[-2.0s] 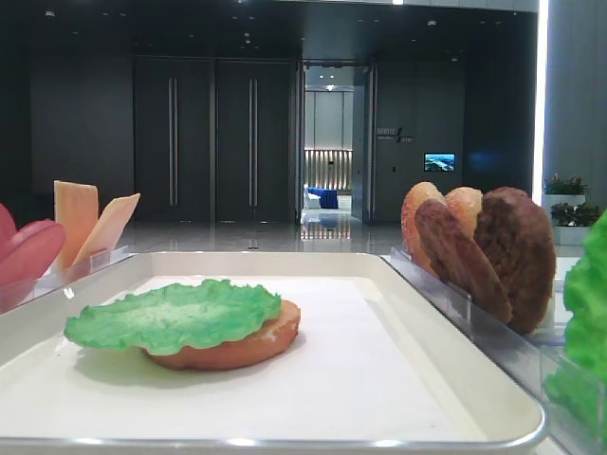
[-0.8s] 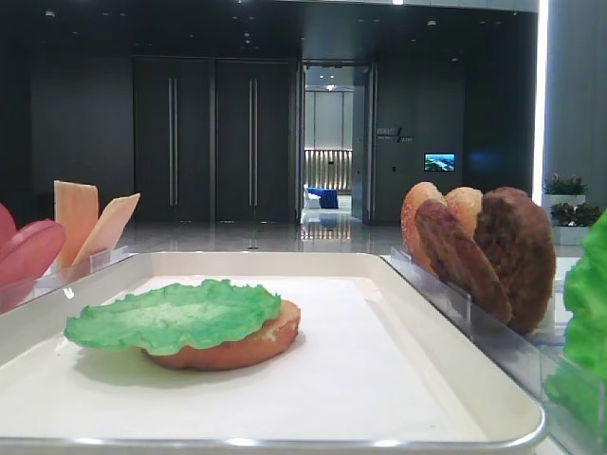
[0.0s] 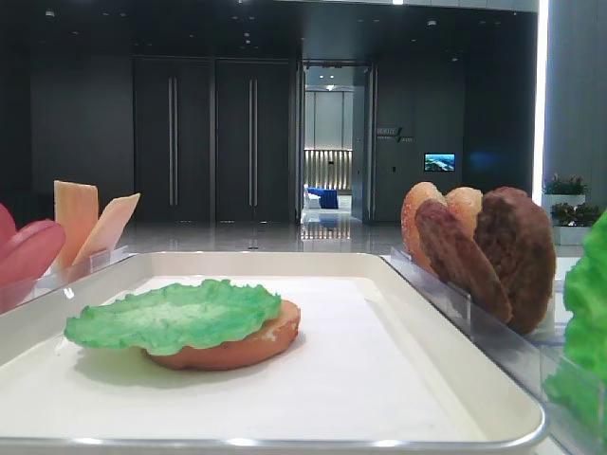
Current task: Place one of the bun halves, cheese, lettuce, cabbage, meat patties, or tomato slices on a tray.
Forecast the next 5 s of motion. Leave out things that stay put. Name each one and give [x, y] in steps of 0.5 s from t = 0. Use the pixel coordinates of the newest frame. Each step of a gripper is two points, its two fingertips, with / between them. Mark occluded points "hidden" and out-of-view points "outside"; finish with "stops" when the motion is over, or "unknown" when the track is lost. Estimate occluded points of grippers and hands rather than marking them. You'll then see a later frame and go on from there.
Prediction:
red tomato slice: [19, 267] [19, 267] [19, 267] [19, 267] [19, 267] [19, 267] [20, 262] [28, 228] [98, 187] [222, 172] [231, 200]
robot's left gripper: outside outside outside outside outside/[78, 112] outside/[102, 188] [0, 269]/[59, 270] [19, 223]/[29, 224] [76, 167]/[86, 166] [217, 146]/[225, 141] [210, 202]/[218, 197]

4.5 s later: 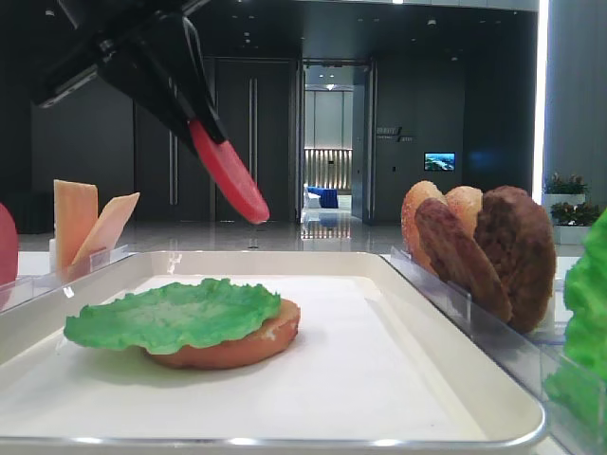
red tomato slice: [228, 172] [231, 201] [235, 230] [239, 259] [222, 285] [211, 301] stops
green lettuce leaf: [174, 317] [183, 316] [193, 316] [203, 316] stops
bottom bun half: [221, 333] [230, 333] [240, 333] [249, 333] stops
robot's left gripper: [217, 149]/[224, 144] [209, 204]/[217, 199] [222, 250]/[231, 244] [217, 261]/[234, 251] [188, 263]/[262, 218] [187, 191]/[262, 138] [161, 99]/[232, 55] outside/[74, 48] outside outside outside

